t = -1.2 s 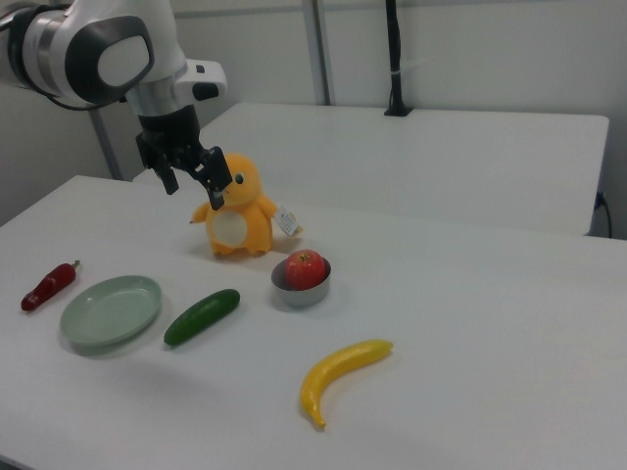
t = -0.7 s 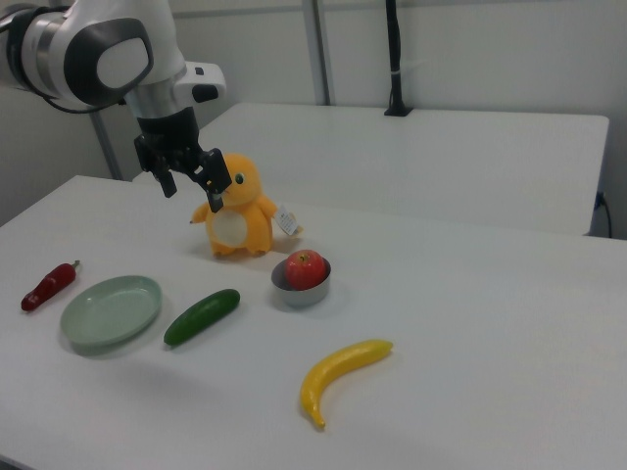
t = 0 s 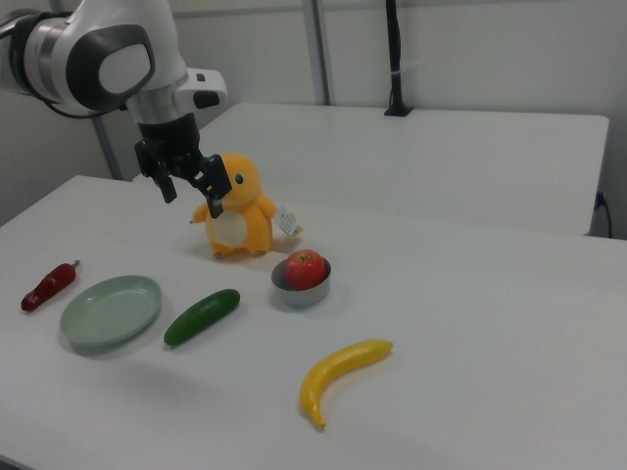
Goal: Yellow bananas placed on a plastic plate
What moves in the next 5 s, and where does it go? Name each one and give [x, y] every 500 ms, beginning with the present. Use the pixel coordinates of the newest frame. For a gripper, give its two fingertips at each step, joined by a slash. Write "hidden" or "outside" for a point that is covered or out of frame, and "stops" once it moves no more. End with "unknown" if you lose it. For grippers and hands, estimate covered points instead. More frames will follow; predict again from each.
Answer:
yellow banana: [338, 371] [338, 371] [338, 371] [338, 371] [338, 371] [340, 371] [347, 371] [336, 356] [263, 311] [165, 259] [139, 274]
gripper: [216, 215]/[174, 202] [257, 232]/[214, 218] [299, 298]/[257, 284] [348, 374]/[309, 353] [354, 388]/[315, 366] [351, 398]/[315, 379] [344, 391]/[330, 385] [340, 386]/[326, 380] [273, 320]/[260, 315] [157, 277]/[145, 273] [121, 280]/[109, 277]

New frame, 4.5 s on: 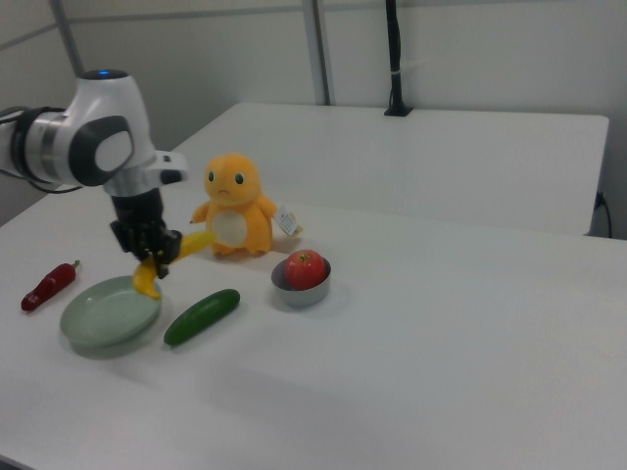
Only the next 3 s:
yellow banana: [168, 258] [141, 272] [115, 287] [100, 296] [104, 295] stops
gripper: [166, 277]/[154, 274] [122, 280]/[109, 277] [106, 298]/[91, 295] [116, 292]/[78, 287] [127, 263]/[88, 256] [176, 219]/[139, 213] [217, 214]/[175, 206]

